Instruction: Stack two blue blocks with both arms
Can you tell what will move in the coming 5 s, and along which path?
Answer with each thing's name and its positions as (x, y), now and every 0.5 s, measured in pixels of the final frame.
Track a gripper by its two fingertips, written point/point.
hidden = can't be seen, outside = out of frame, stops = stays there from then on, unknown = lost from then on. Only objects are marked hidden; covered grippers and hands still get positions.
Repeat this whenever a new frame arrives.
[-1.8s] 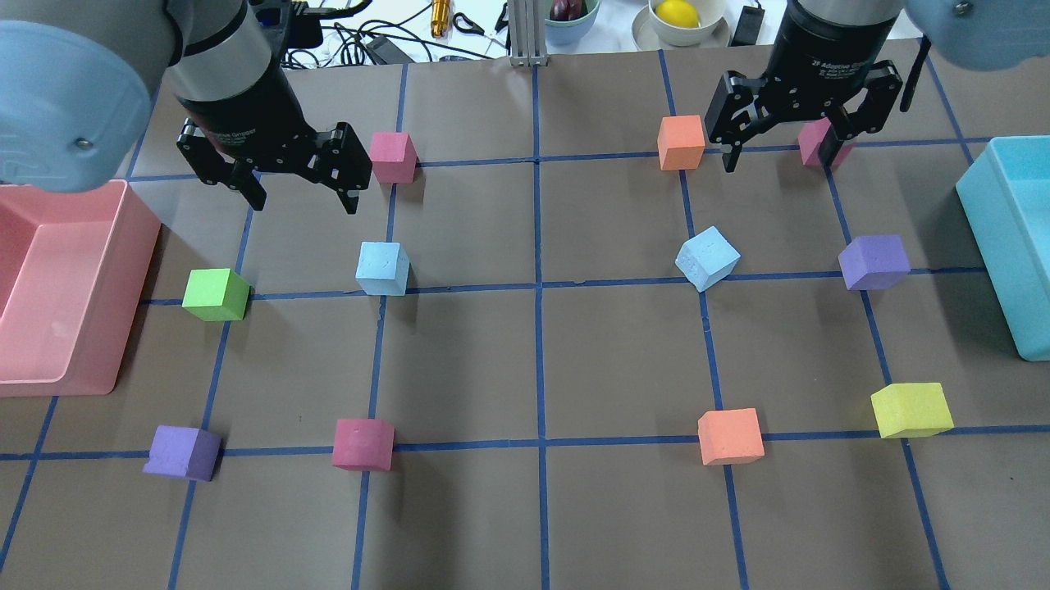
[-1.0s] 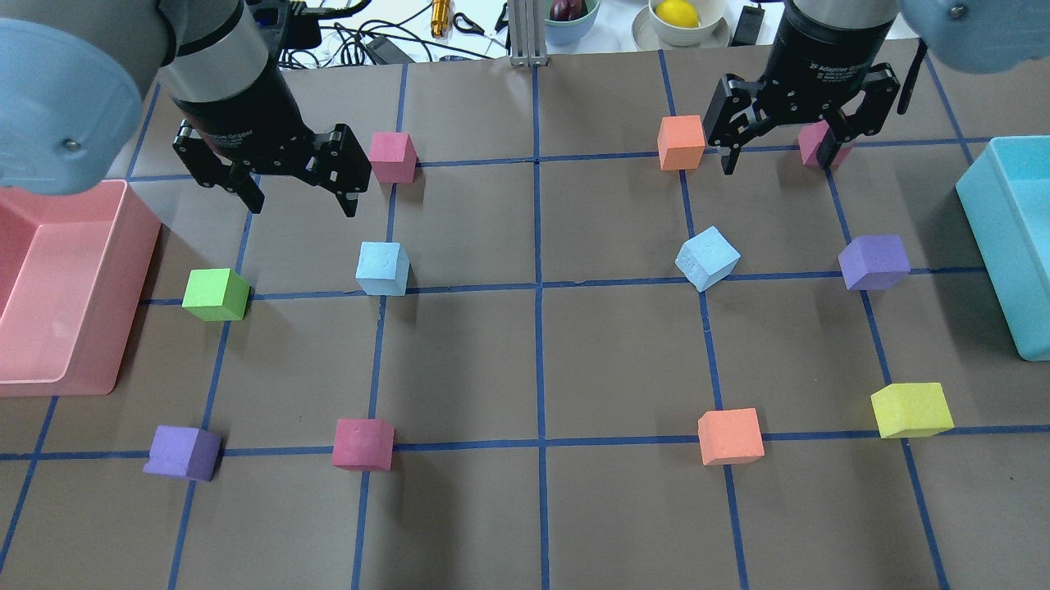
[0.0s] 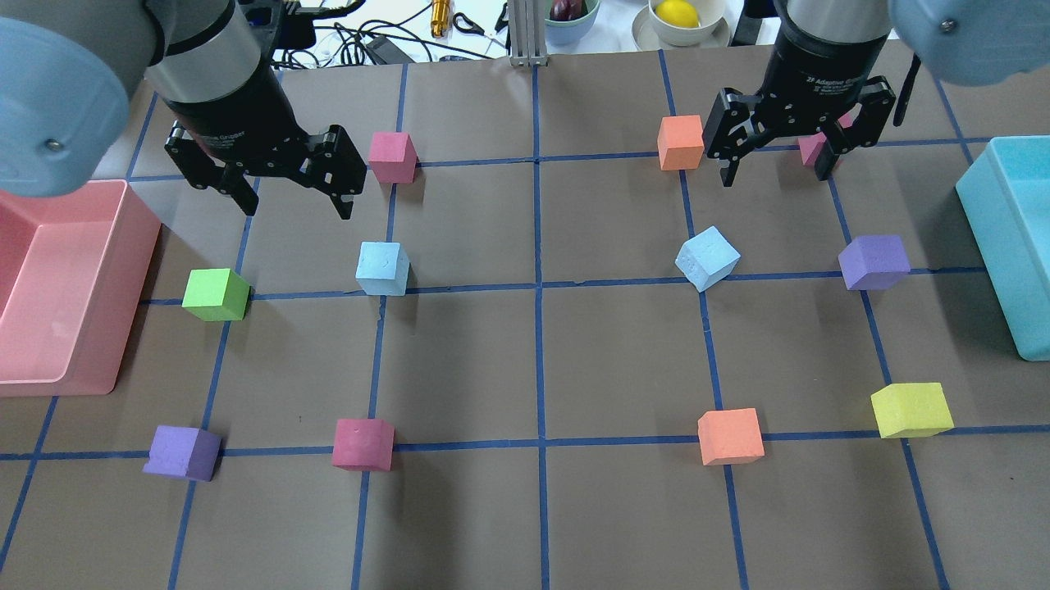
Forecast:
light blue block: (707, 259) (707, 259) (707, 259) (707, 259) (707, 259) (707, 259) (706, 256) (702, 240) (697, 223) (654, 197) (586, 190)
robot's right gripper: (728, 180)/(814, 175) (728, 184)/(814, 178) (716, 188)/(794, 177) (699, 235)/(760, 213) (688, 268)/(739, 242) (685, 268)/(734, 242) (683, 271)/(731, 244) (685, 272)/(724, 250) (687, 244)/(716, 231) (641, 197)/(674, 193) (570, 190)/(600, 191)

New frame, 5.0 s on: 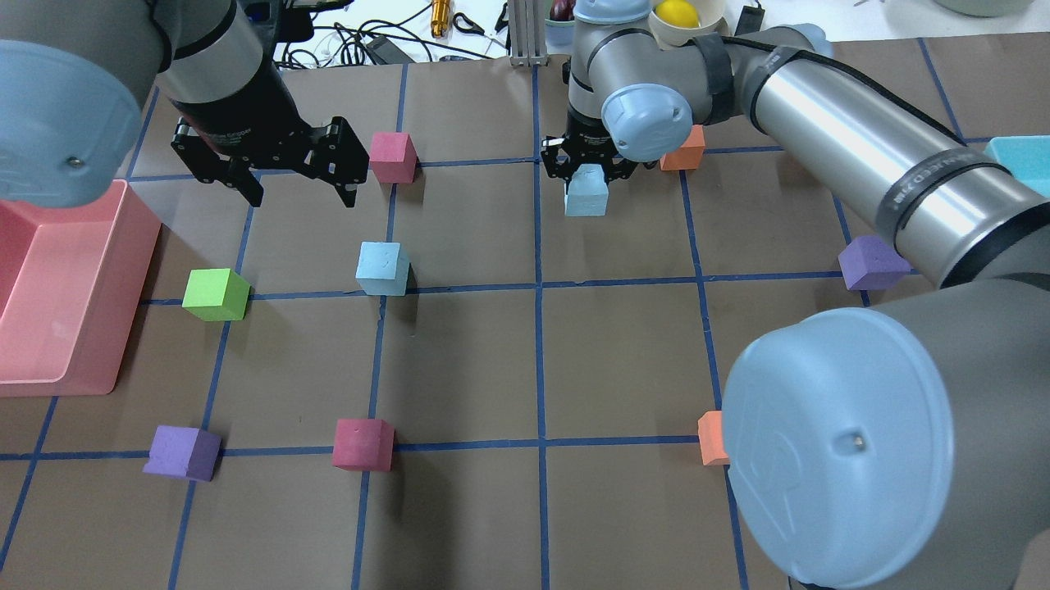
light blue block: (586, 190) (550, 200) (544, 205) (542, 208) (538, 207) stops
light blue block: (382, 269) (382, 269) (382, 269) (382, 269) (382, 269) (382, 269) (383, 264) (385, 254) (388, 244) (411, 214) (470, 170)
robot's left gripper: (265, 200)/(349, 200) (263, 200)/(348, 200) (262, 201)/(348, 201) (261, 202)/(347, 202) (270, 203)/(353, 203) (317, 198)/(385, 200) (345, 219)/(402, 223) (356, 267)/(410, 270) (371, 272)/(404, 273) (396, 209)/(426, 208) (466, 167)/(498, 164)
robot's right gripper: (570, 190)/(600, 191) (535, 200)/(564, 202) (530, 206)/(559, 208) (529, 208)/(558, 210) (524, 206)/(561, 209) (518, 199)/(569, 203) (539, 171)/(595, 178) (600, 143)/(665, 150) (681, 130)/(758, 135) (726, 161)/(813, 163) (737, 161)/(826, 163)

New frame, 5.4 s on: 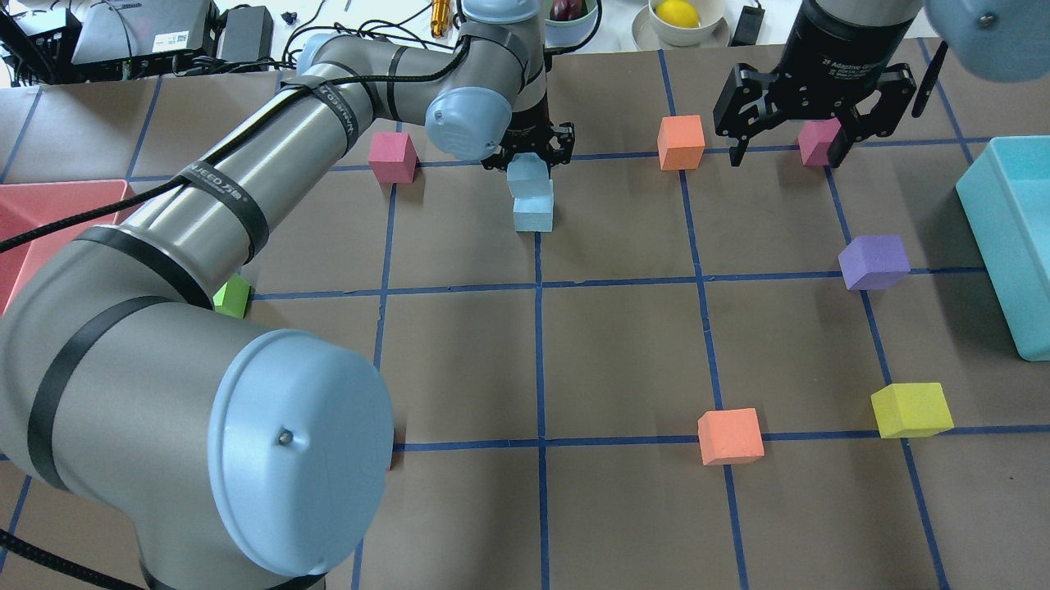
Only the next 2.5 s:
robot's left gripper: (513, 177)/(544, 175) (513, 193)/(550, 192) (513, 190)/(555, 188) (508, 152)/(569, 145) (438, 147)/(510, 143) (351, 218)/(429, 213)

